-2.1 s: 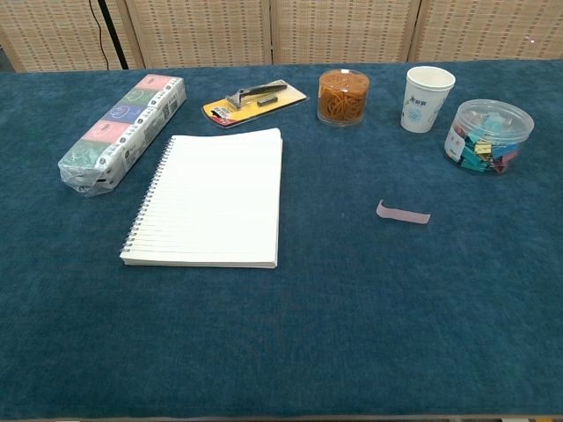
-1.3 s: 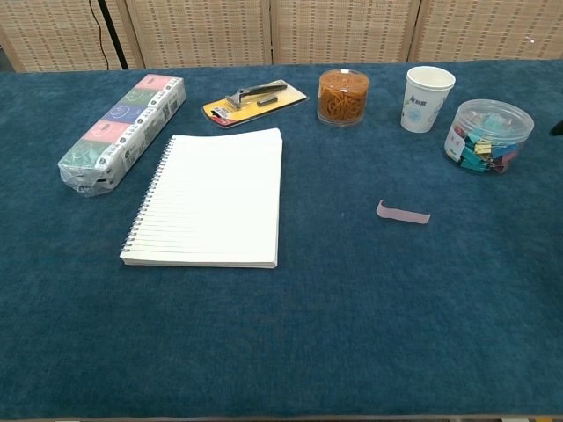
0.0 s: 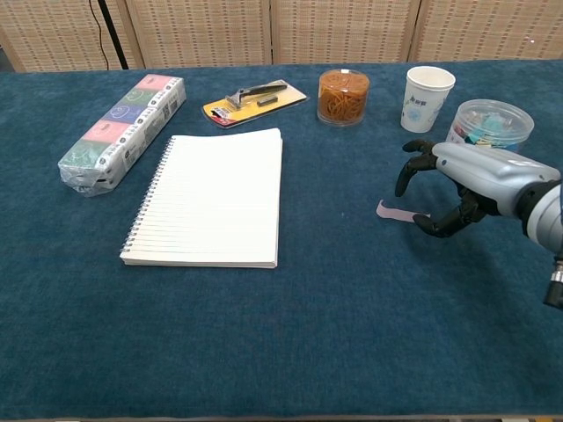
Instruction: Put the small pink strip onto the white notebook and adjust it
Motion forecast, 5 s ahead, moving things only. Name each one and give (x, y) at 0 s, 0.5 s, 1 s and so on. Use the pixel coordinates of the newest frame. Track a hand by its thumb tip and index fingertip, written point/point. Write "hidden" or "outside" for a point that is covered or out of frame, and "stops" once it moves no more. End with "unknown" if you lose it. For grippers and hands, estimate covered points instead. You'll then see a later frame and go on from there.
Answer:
small pink strip: (402, 215) (402, 215) (402, 215) (401, 218) (400, 216) (365, 193) (292, 181) (227, 188) (211, 195) (215, 199) (215, 199)
right robot hand: (415, 217)/(398, 194) (415, 222)/(403, 208) (413, 222)/(406, 214) (407, 222)/(404, 217) (406, 219)/(404, 213) (372, 193)/(369, 188) (298, 179)/(295, 175) (235, 184)/(231, 181) (217, 198)/(195, 164) (242, 188)/(188, 98) (356, 149)/(298, 39)

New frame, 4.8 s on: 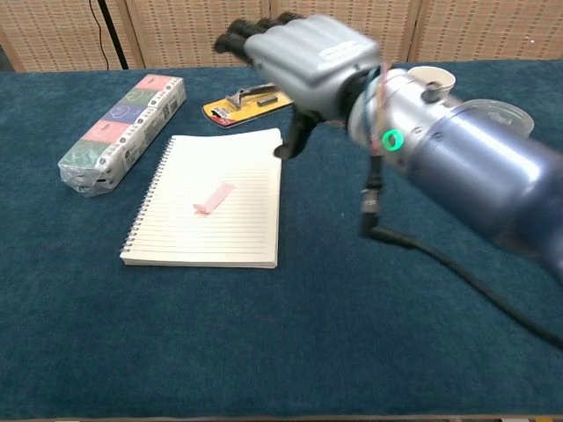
right robot hand: (276, 154)/(216, 47) (476, 142)/(421, 26) outside outside outside outside outside outside outside outside outside
left robot hand: outside outside (36, 171)/(74, 117) (98, 193)/(121, 148) (154, 198)/(159, 171) (188, 199)/(181, 184) (210, 212)/(198, 195) (222, 224)/(208, 205) (220, 231)/(207, 209) (218, 234)/(204, 213) (211, 240)/(198, 217)

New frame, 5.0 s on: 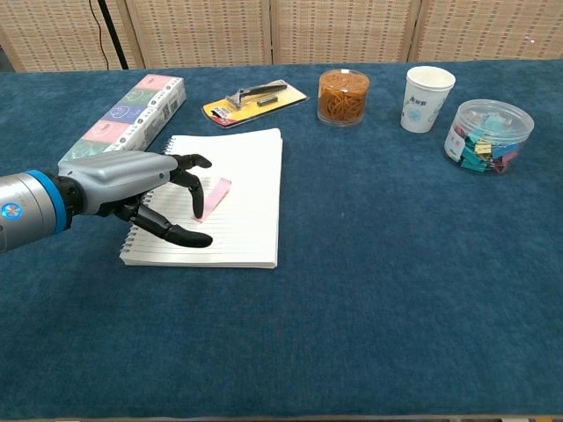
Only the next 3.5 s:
left robot hand: (211, 240)/(198, 217) (207, 238)/(194, 215) (212, 244)/(199, 219) (207, 240)/(193, 217) (213, 244)/(198, 222) (204, 232)/(192, 210) (160, 185)/(160, 144) (34, 154)/(60, 36)

